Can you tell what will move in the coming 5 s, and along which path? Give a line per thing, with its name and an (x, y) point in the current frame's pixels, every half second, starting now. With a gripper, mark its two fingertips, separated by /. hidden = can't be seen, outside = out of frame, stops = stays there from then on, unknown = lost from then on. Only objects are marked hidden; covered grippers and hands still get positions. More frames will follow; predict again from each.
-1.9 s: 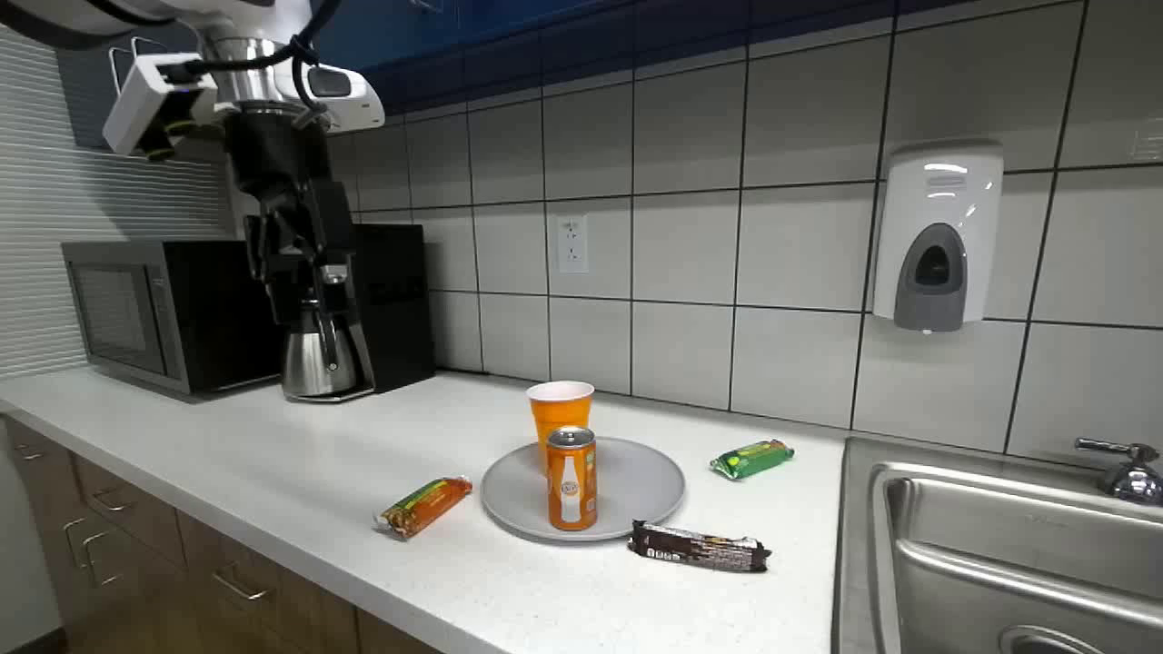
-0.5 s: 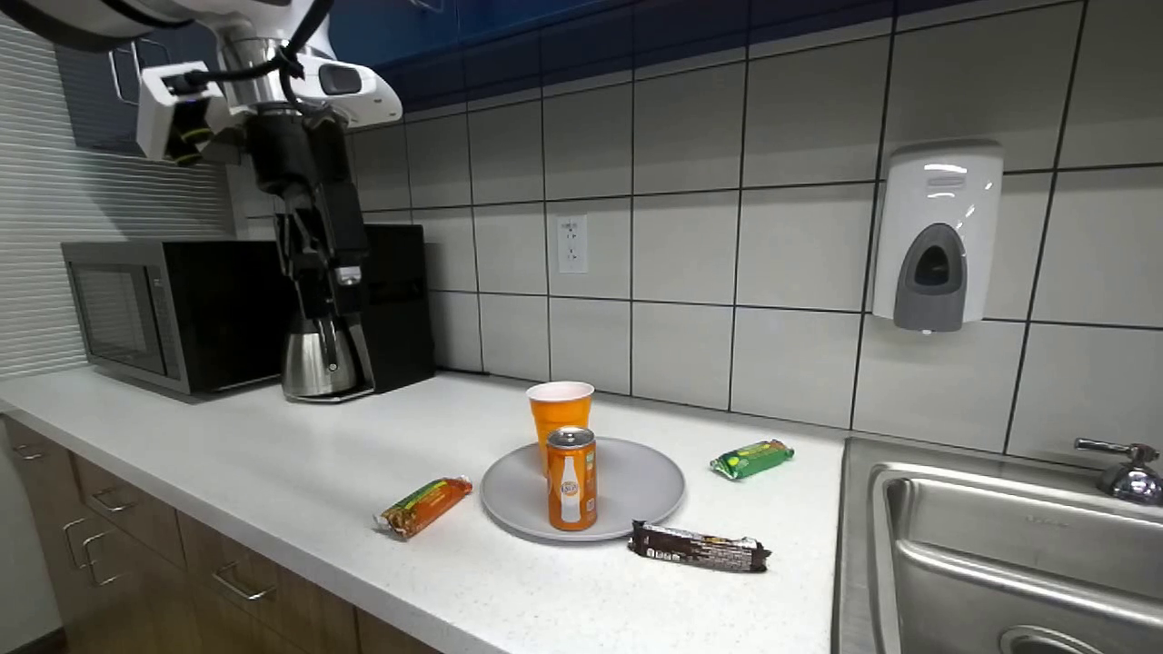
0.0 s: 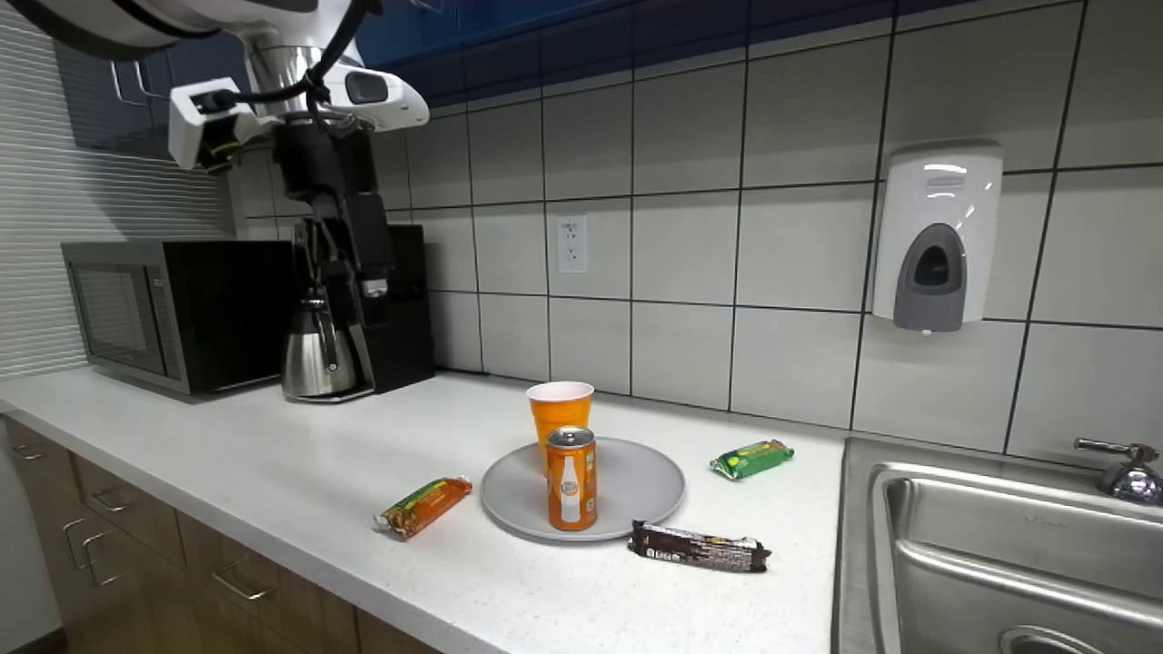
gripper: (383, 320)/(346, 320) (410, 331)/(373, 327) (440, 360)/(403, 349) (468, 382)/(429, 367) (506, 406)/(463, 391) (537, 411)/(490, 398) (562, 421)/(513, 408) (583, 433)/(532, 420) (593, 451)/(540, 437) (602, 461)/(548, 447) (611, 462)/(557, 450)

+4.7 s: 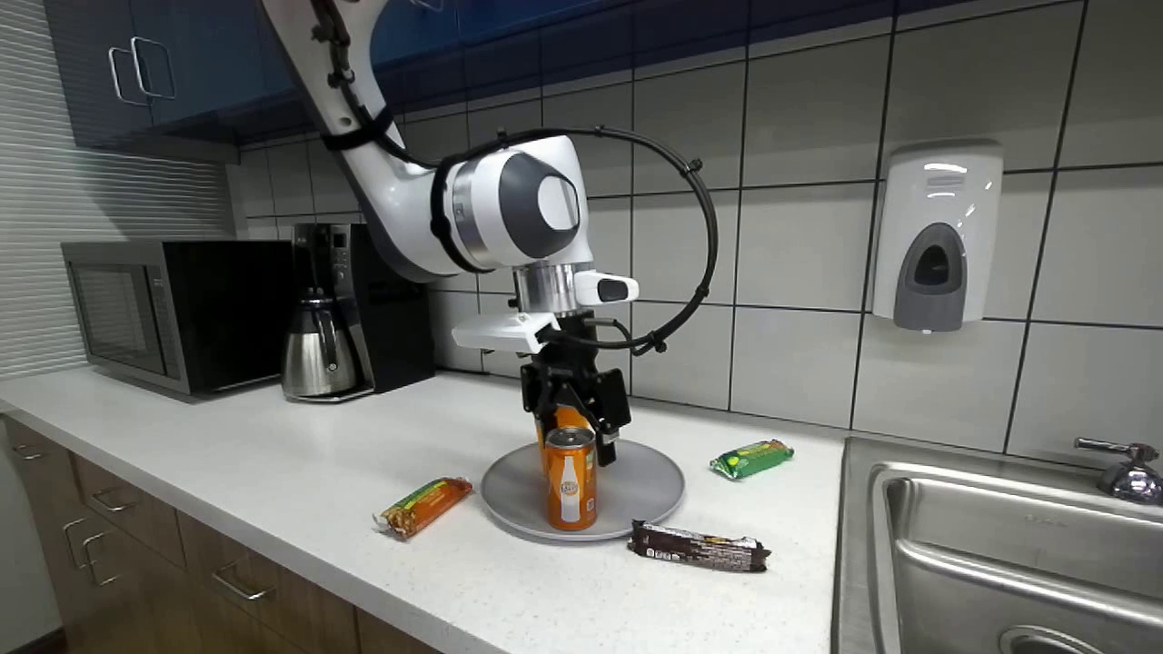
orange soda can: (571, 478) (571, 478) (571, 478) (571, 478) (571, 479) (571, 479) (570, 476) (569, 468) (567, 461) (587, 471) (627, 490)
gripper: (606, 462)/(552, 449) (614, 463)/(559, 451) (612, 464)/(558, 451) (611, 465)/(556, 452) (606, 470)/(551, 457) (598, 477)/(561, 468) (594, 473)/(557, 464) (581, 452)/(545, 443) (585, 450)/(548, 440) (616, 468)/(576, 454) (659, 491)/(614, 473)

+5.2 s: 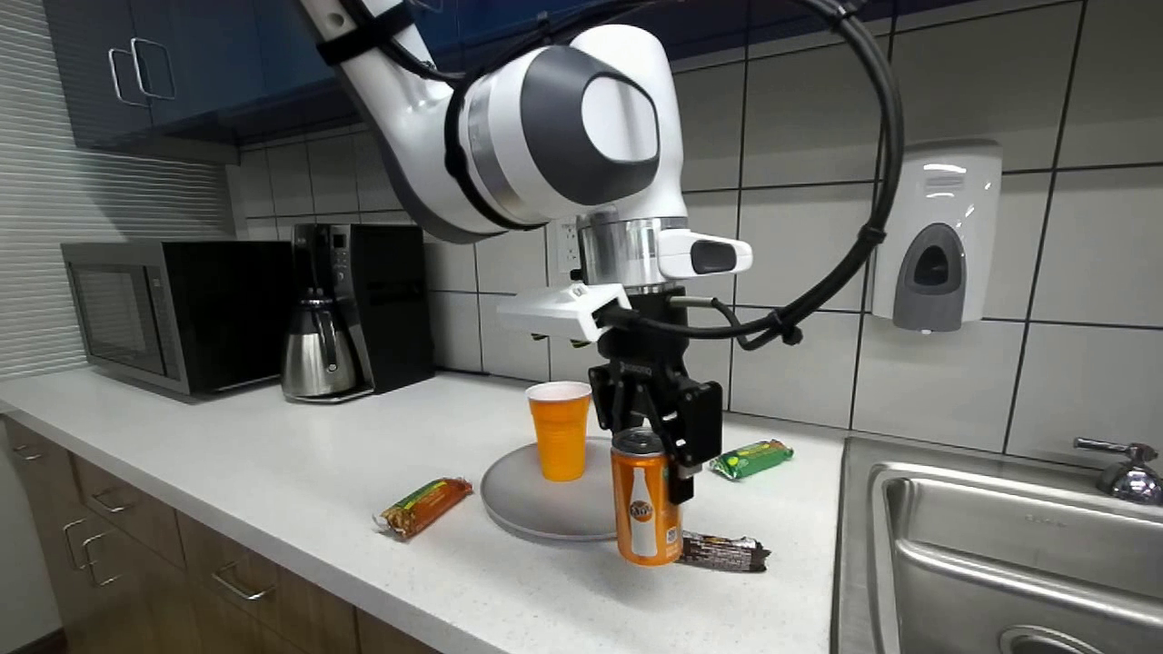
orange soda can: (645, 498) (697, 523) (733, 555) (758, 586) (755, 609) (754, 626) (755, 639) (758, 647) stops
gripper: (682, 501)/(635, 480) (738, 529)/(683, 502) (793, 566)/(727, 530) (810, 596)/(739, 555) (806, 623)/(733, 579) (806, 642)/(732, 596) outside/(733, 606) outside/(732, 600) (842, 633)/(733, 568) (832, 555)/(727, 510) (775, 492)/(685, 463)

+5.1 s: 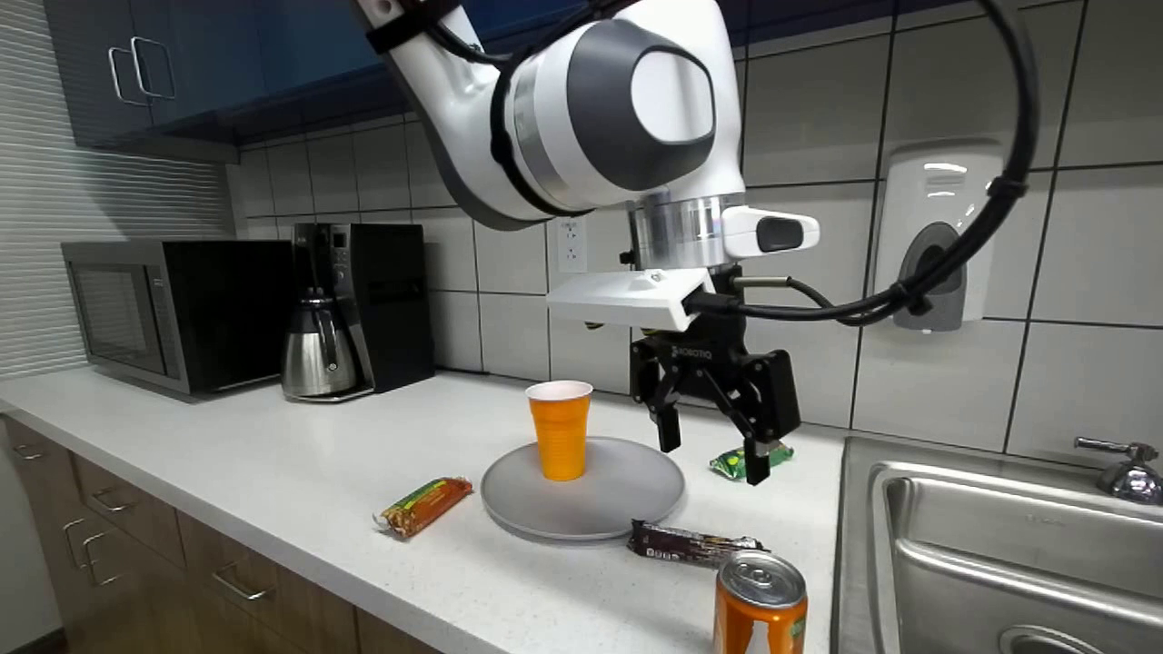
orange plastic cup: (561, 431) (561, 431) (561, 431) (561, 431) (561, 431) (561, 431) (561, 431) (563, 431) (565, 430) (554, 424) (535, 406)
gripper: (758, 480)/(673, 453) (694, 437)/(624, 419) (646, 407)/(585, 394) (614, 401)/(560, 388) (602, 402)/(551, 391) (605, 402)/(555, 392) (610, 418)/(560, 408) (606, 420)/(574, 413) (592, 420)/(589, 419) (583, 413)/(581, 413) (559, 392)/(556, 391)

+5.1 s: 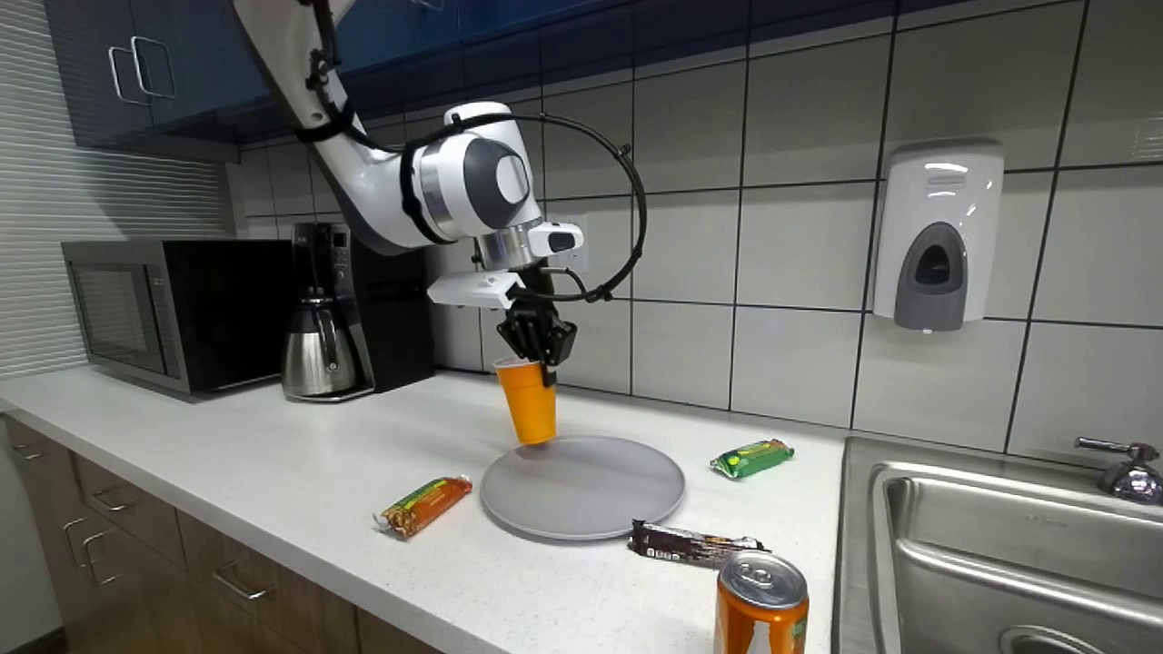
orange plastic cup: (529, 400) (491, 389) (479, 395) (468, 402) (458, 409) stops
gripper: (551, 385)/(548, 385) (515, 375)/(512, 374) (479, 370)/(476, 370) (472, 389)/(470, 389) (482, 392)/(466, 390) (500, 370)/(460, 364) (501, 344)/(456, 339) (482, 355)/(434, 349) (456, 396)/(408, 385) (437, 434)/(388, 421) (433, 456)/(383, 442)

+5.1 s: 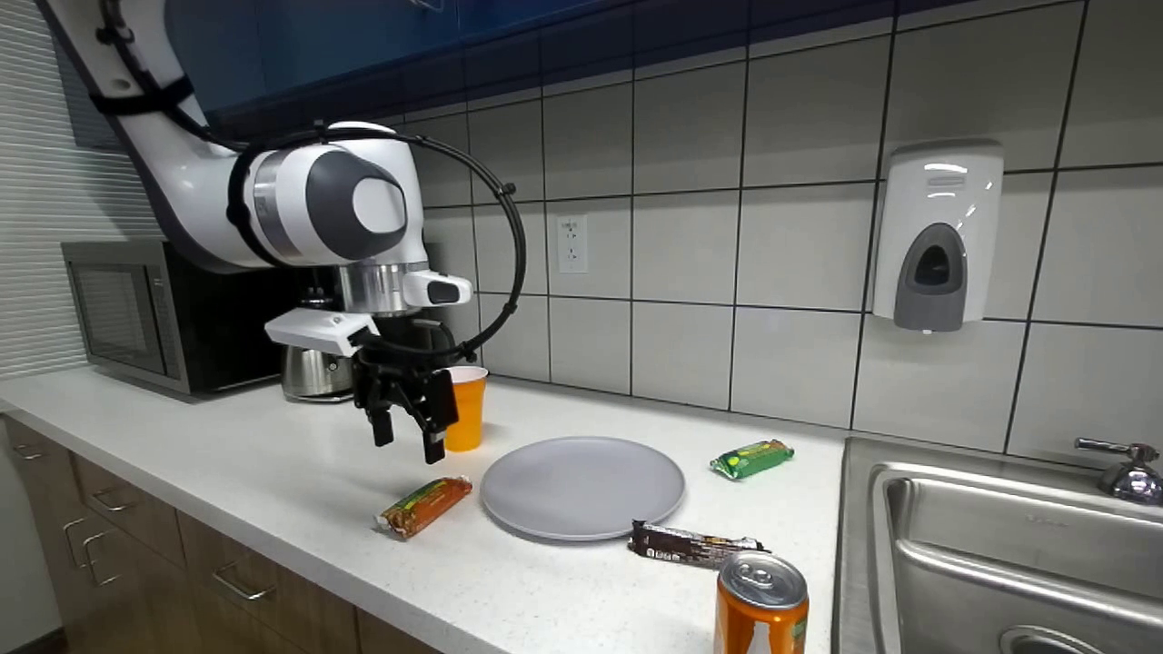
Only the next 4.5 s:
orange snack bar: (423, 507) (423, 507) (423, 507) (423, 507) (425, 504) (436, 484) (447, 463) (463, 444) (499, 429) (527, 439)
gripper: (435, 456)/(384, 443) (443, 467)/(393, 452) (453, 490)/(404, 473) (450, 508)/(401, 490) (440, 513)/(405, 501) (435, 510)/(413, 502) (441, 480)/(420, 473) (470, 447)/(448, 440) (505, 433)/(484, 427) (536, 445)/(515, 438)

